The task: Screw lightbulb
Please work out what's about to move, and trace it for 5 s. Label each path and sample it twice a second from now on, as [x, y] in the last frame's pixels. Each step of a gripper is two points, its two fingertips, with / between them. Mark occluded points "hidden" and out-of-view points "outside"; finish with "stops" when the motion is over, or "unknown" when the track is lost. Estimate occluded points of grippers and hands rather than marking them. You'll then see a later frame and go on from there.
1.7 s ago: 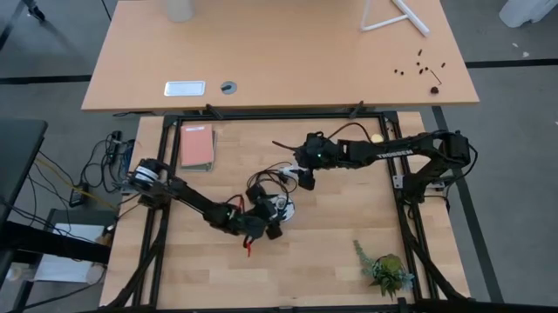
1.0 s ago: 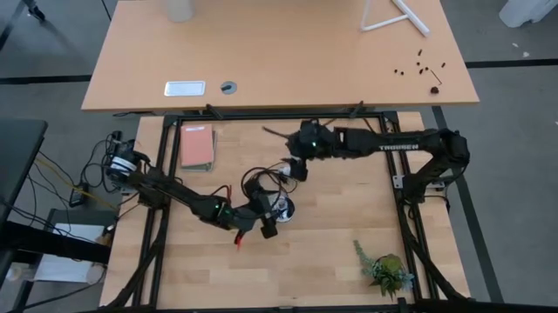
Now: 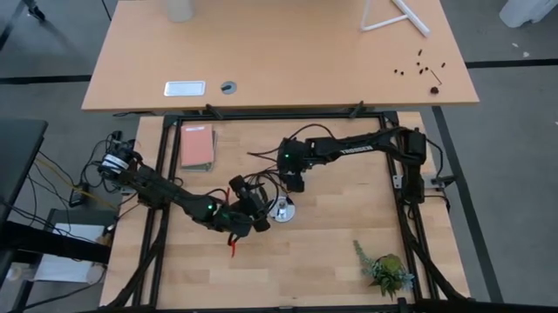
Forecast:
white light bulb: hidden hidden hidden [320, 175] [329, 191] stops
robot's left gripper: [264, 183]/[274, 199] [264, 183]/[274, 199] [264, 183]/[274, 199] [265, 184]/[274, 199] [266, 185]/[275, 200] [266, 185]/[275, 201] [267, 186]/[276, 202] [268, 188]/[276, 204] [255, 200]/[259, 214] [236, 203]/[236, 211] [226, 204]/[226, 205]
robot's right gripper: [285, 179]/[285, 166] [292, 177]/[293, 166] [299, 174]/[299, 166] [313, 177]/[314, 170] [322, 198]/[324, 190] [321, 196]/[323, 187] [321, 197]/[324, 184] [318, 190]/[321, 176] [333, 193]/[334, 178] [333, 193]/[332, 178] [334, 197]/[333, 185]

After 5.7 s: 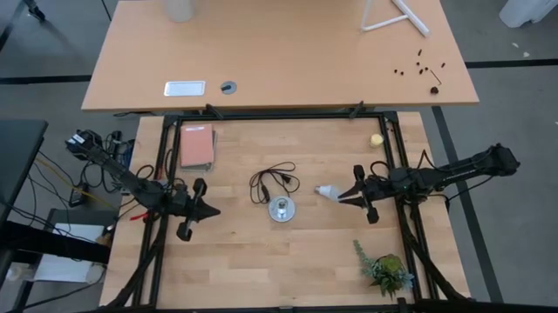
robot's left gripper: [220, 213]/[220, 213] [221, 210]/[221, 211] [221, 210]/[220, 211] [220, 210]/[220, 211] [218, 209]/[218, 209] [215, 200]/[215, 200] [217, 184]/[217, 184] [216, 168]/[216, 168] [213, 156]/[213, 157] [212, 153]/[212, 154] [211, 152]/[211, 153]
robot's right gripper: [339, 201]/[338, 197] [341, 203]/[341, 202] [341, 201]/[340, 200] [341, 201]/[340, 200] [341, 204]/[341, 203] [344, 202]/[344, 201] [349, 187]/[349, 186] [348, 178]/[347, 177] stops

